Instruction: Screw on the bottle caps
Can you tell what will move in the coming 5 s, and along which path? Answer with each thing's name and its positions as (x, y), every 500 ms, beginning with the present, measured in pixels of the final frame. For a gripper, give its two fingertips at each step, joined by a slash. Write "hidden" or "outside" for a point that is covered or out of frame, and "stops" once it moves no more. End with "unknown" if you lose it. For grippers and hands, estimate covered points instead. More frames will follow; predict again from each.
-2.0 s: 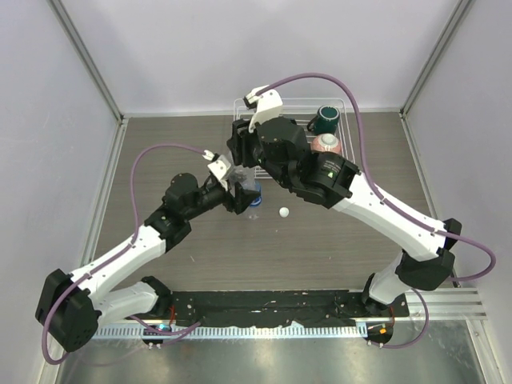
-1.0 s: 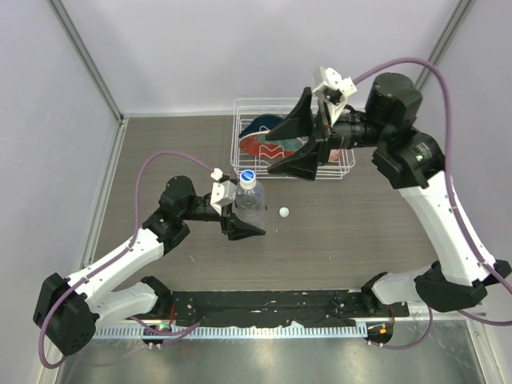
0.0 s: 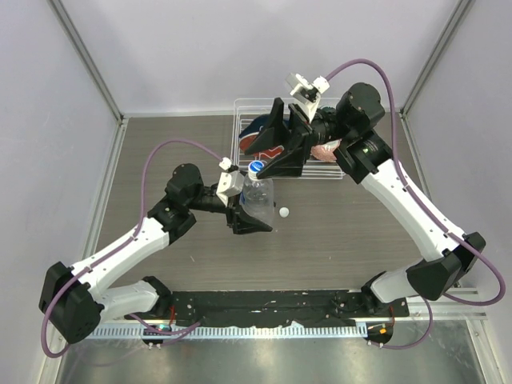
clear unlabeled bottle: (258, 197) (258, 196) (259, 194) (257, 180) (250, 172) (244, 176) (246, 176) (250, 184) (251, 196) stops
blue and white cap: (256, 167) (257, 166) (257, 162) (254, 146) (244, 139) hidden hidden (244, 156) (247, 166) stops
robot's left gripper: (275, 207)/(272, 228) (276, 206)/(273, 227) (276, 204)/(274, 224) (271, 191)/(274, 209) (260, 181)/(269, 197) (251, 182)/(263, 195) (253, 175)/(264, 189) (265, 193)/(269, 212) (269, 205)/(268, 226) stops
robot's right gripper: (257, 175)/(245, 153) (255, 173)/(247, 159) (253, 172)/(248, 162) (247, 154)/(247, 144) (236, 145)/(245, 137) (234, 139)/(245, 137) (217, 144)/(244, 133) (259, 155)/(271, 127) (256, 179)/(248, 151) (246, 176)/(238, 158) (244, 171)/(240, 161)

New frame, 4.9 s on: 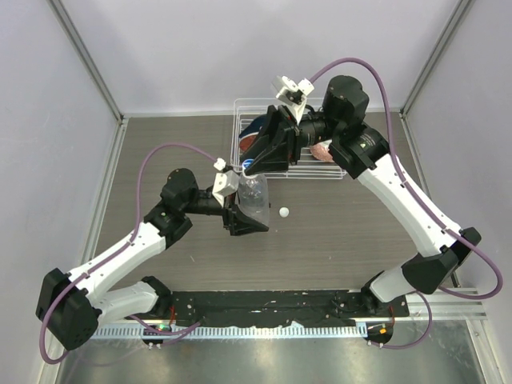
clear unlabeled bottle: (253, 197) (252, 183) (248, 182) (245, 180) (245, 181) (248, 192) (248, 198) (248, 198) (247, 192) (243, 177) hidden
blue and white cap: (249, 165) (247, 152) hidden hidden (238, 154) (241, 163) (243, 168) (242, 168) (241, 161) (232, 148) hidden
robot's left gripper: (270, 207)/(269, 227) (267, 195)/(270, 213) (260, 186)/(267, 202) (256, 187)/(264, 202) (256, 183)/(264, 200) (263, 202)/(264, 221) (264, 208)/(263, 228) (264, 208)/(263, 227) (263, 202)/(264, 221) (257, 188)/(263, 204) (253, 190)/(261, 204)
robot's right gripper: (244, 171)/(240, 162) (240, 159)/(240, 149) (230, 143)/(239, 137) (234, 141)/(245, 138) (228, 132)/(251, 122) (252, 167)/(254, 145) (244, 177)/(241, 158) (241, 175)/(238, 164) (239, 169)/(237, 160) (226, 151)/(233, 144) (231, 147)/(242, 144)

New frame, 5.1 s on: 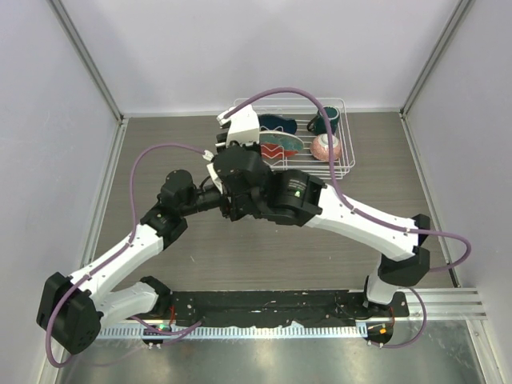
clear unlabeled bottle: hidden (242, 178) (243, 185) (244, 194) (245, 198) (244, 196) (244, 195) (238, 185) (237, 184) (238, 185) (240, 187)
blue and white cap: hidden (234, 151) (236, 156) (238, 164) (239, 167) (238, 166) (237, 164) (225, 154) hidden hidden (232, 160)
robot's left gripper: (253, 190)/(261, 204) (253, 185)/(260, 201) (259, 199)/(262, 217) (261, 207)/(260, 226) (261, 207)/(260, 226) (261, 207)/(260, 226) (261, 205)/(261, 224) (256, 193)/(260, 211) (250, 189)/(257, 204) (247, 188)/(255, 204) (252, 195)/(257, 213)
robot's right gripper: (231, 146)/(242, 144) (223, 138)/(246, 129) (247, 156)/(255, 133) (246, 176)/(241, 155) (240, 174)/(233, 156) (238, 175)/(231, 160) (236, 172)/(232, 164) (220, 163)/(222, 154) (219, 152)/(230, 146) (221, 149)/(235, 144) (240, 128)/(260, 116)

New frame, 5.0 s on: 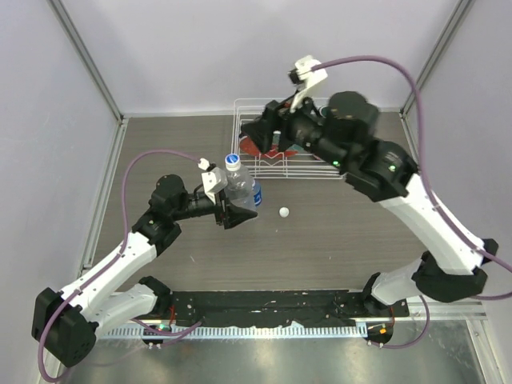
clear unlabeled bottle: (240, 187) (240, 191) (240, 194) (240, 197) (241, 197) (241, 195) (238, 192) (219, 185) (178, 190) (176, 191) (175, 193)
blue and white cap: (232, 160) (232, 162) (233, 165) (233, 167) (233, 167) (233, 165) (230, 162) (208, 153) (165, 163) hidden hidden
robot's left gripper: (252, 196)/(257, 213) (256, 209)/(257, 227) (256, 211)/(256, 229) (255, 211)/(256, 229) (255, 210)/(256, 228) (253, 205)/(256, 222) (248, 198)/(254, 219) (189, 191)/(214, 215) (135, 156)/(172, 169) (127, 147)/(166, 155) (133, 148)/(171, 156)
robot's right gripper: (241, 128)/(261, 115) (233, 180)/(237, 159) (227, 180)/(229, 161) (224, 175)/(226, 164) (225, 175)/(226, 165) (227, 177)/(230, 165) (226, 173)/(229, 163) (203, 164)/(208, 155) (163, 170)/(169, 162) (164, 173)/(171, 167) (162, 174)/(171, 166)

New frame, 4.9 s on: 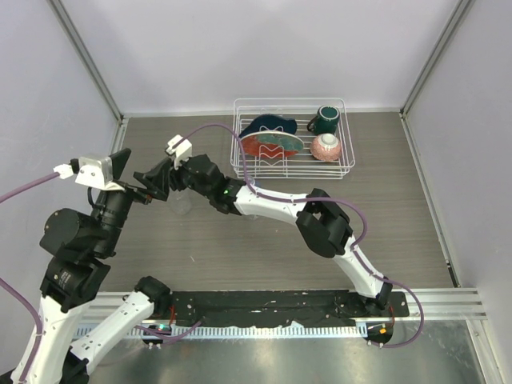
robot's left gripper: (133, 148)/(171, 156) (135, 149)/(173, 157) (136, 149)/(174, 157) (136, 148)/(174, 156) (153, 126)/(191, 136) (213, 123)/(242, 140) (280, 156)/(297, 182) (282, 194)/(289, 209) (284, 200)/(290, 213) (281, 197)/(286, 207) (281, 201)/(286, 210)
robot's right gripper: (163, 174)/(171, 167) (159, 179)/(174, 166) (159, 184)/(177, 167) (160, 189)/(178, 169) (185, 175)/(205, 153) (305, 151)/(312, 149) (354, 145)/(377, 152) (373, 155)/(386, 163) (367, 163)/(377, 169) (365, 164)/(375, 169) (364, 164)/(373, 169)

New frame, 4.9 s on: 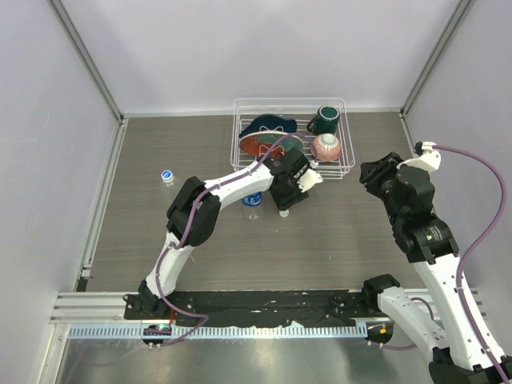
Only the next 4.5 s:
white cap: (284, 212) (283, 211) (284, 210) (288, 186) (291, 160) (289, 142) (288, 143) (290, 145) (287, 144) (286, 152)
robot's left gripper: (281, 200)/(286, 210) (282, 207)/(284, 211) (285, 209)/(285, 209) (292, 142)/(292, 142) (290, 157)/(290, 157) (287, 137)/(287, 137) (288, 139)/(288, 139) (289, 140)/(289, 140) (288, 139)/(288, 139) (266, 130)/(285, 153)
robot's right gripper: (364, 164)/(373, 169) (364, 165)/(370, 169) (362, 165)/(369, 169) (344, 144)/(356, 157) (315, 125)/(308, 137) (292, 134)/(286, 142) (292, 134)/(288, 140) (290, 134)/(287, 138) (286, 134)/(284, 136) (286, 142)/(285, 145)

